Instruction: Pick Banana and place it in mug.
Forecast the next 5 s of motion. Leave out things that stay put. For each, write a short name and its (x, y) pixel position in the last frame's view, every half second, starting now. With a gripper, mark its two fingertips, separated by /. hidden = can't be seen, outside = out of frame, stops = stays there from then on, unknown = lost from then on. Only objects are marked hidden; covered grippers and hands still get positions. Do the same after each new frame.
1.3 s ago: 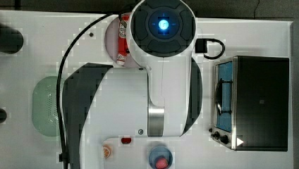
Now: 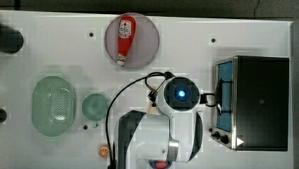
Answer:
gripper: (176, 115)/(157, 101) (172, 105)/(152, 100) (168, 109)/(150, 108) (167, 107)/(156, 106) (165, 103)/(158, 102) (170, 104)/(161, 103) (171, 112)/(160, 111) (114, 122)/(103, 121) (92, 119)/(83, 117) (93, 113)/(84, 110) (101, 112)/(82, 104)

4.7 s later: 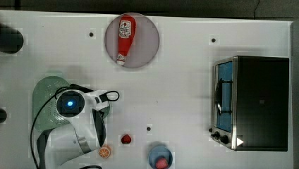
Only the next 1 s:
gripper: (95, 113)/(83, 109) (97, 107)/(76, 98) (109, 114)/(84, 99)

